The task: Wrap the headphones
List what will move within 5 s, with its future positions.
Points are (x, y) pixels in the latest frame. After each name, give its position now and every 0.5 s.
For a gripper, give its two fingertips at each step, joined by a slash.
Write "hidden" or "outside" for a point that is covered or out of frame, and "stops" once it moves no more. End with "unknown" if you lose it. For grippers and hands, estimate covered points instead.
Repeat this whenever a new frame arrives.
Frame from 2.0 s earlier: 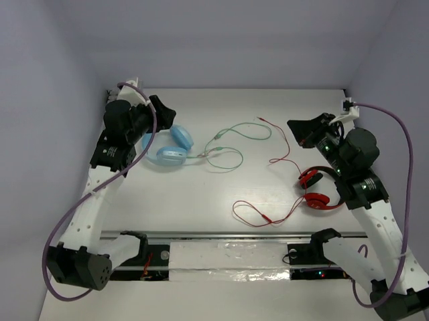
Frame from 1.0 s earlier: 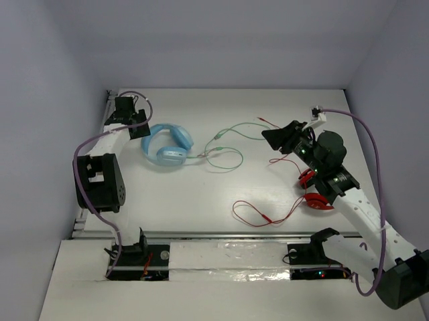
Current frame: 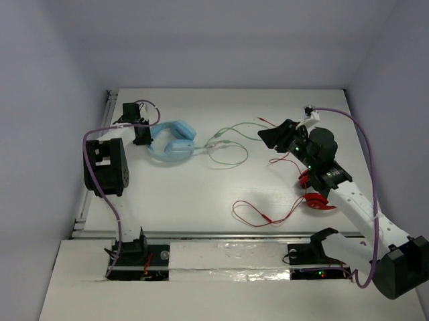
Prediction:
light blue headphones with green cable: (174, 141) (185, 127) (202, 122) (203, 88) (199, 78) (195, 67) (195, 62) (194, 64) (180, 62) (176, 88) (196, 132)
robot's left gripper: (149, 144)/(151, 144) (157, 131)/(159, 131) (175, 119)/(178, 119) (182, 86)/(185, 85) (181, 76)/(183, 76) (176, 66)/(178, 65) (177, 62)/(179, 61) (179, 66)/(180, 65) (165, 71)/(166, 69) (148, 102)/(150, 100) (165, 138)/(168, 137)
robot's right gripper: (258, 131)/(265, 132) (257, 136)/(257, 136) (244, 135)/(250, 132) (242, 137)/(251, 128) (237, 132)/(242, 127) (252, 125)/(258, 117) (241, 146)/(246, 136) (233, 139)/(236, 131) (215, 144)/(215, 144) (210, 162)/(210, 162) (214, 170)/(214, 170)

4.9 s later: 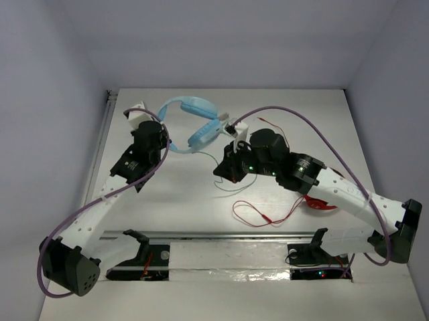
light blue headphones with green cable: (194, 124) (207, 160) (215, 176) (222, 175) (227, 168) (230, 156) (232, 141) (232, 122) (224, 105) (222, 107) (227, 126)
robot's left gripper: (158, 131)/(161, 130) (177, 156)/(180, 156) (184, 161)/(187, 162) (196, 161)/(199, 162) (202, 149)/(205, 150) (205, 133)/(208, 135) (205, 121)/(208, 123) (202, 105)/(205, 106) (189, 92)/(193, 92) (180, 106)/(183, 106) (193, 122)/(196, 122)
robot's right gripper: (213, 170)/(213, 170) (222, 173)/(222, 173) (238, 164)/(238, 164) (239, 145)/(240, 144) (241, 140)/(246, 138) (231, 149)/(236, 146) (225, 162)/(230, 158) (225, 175)/(228, 173) (220, 191)/(220, 191) (220, 189)/(220, 189) (222, 186)/(222, 186)

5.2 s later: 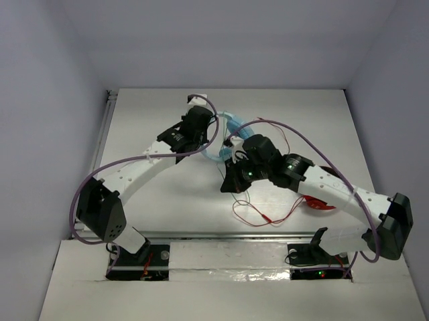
light blue headphones with green cable: (228, 136) (223, 151) (219, 163) (222, 163) (219, 171) (223, 172) (228, 170) (230, 158) (231, 151) (236, 134) (243, 120)
robot's left gripper: (197, 133)/(200, 133) (195, 143)/(198, 143) (187, 151)/(190, 152) (191, 153)/(194, 154) (183, 157)/(186, 158) (193, 157)/(196, 158) (201, 151)/(204, 152) (201, 136)/(204, 138) (200, 130)/(203, 131) (202, 122)/(206, 122) (208, 112)/(211, 112)
robot's right gripper: (220, 190)/(220, 190) (224, 185)/(224, 185) (238, 169)/(238, 169) (243, 151)/(244, 151) (243, 135)/(246, 134) (245, 130)/(247, 130) (231, 145)/(233, 144) (227, 153)/(232, 150) (227, 154)/(227, 154) (230, 161)/(230, 161) (232, 162)/(232, 162)

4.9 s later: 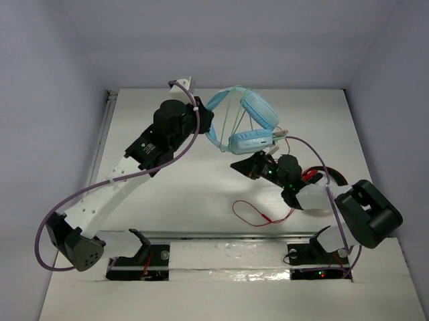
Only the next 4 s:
light blue headphones with green cable: (245, 121) (237, 116) (230, 126) (222, 140) (216, 155) (218, 171) (221, 172) (218, 158) (214, 157)
robot's left gripper: (209, 112)/(212, 112) (201, 115)/(205, 114) (198, 127)/(201, 126) (192, 148)/(195, 147) (188, 165)/(191, 164) (193, 175)/(196, 174) (196, 175)/(198, 174) (182, 155)/(195, 151) (173, 133)/(196, 125)
robot's right gripper: (231, 164)/(231, 164) (227, 165)/(227, 165) (210, 178)/(210, 178) (205, 176)/(205, 176) (199, 178)/(201, 179) (201, 175)/(206, 178) (217, 164)/(219, 165) (248, 141)/(258, 144) (278, 131)/(297, 138)

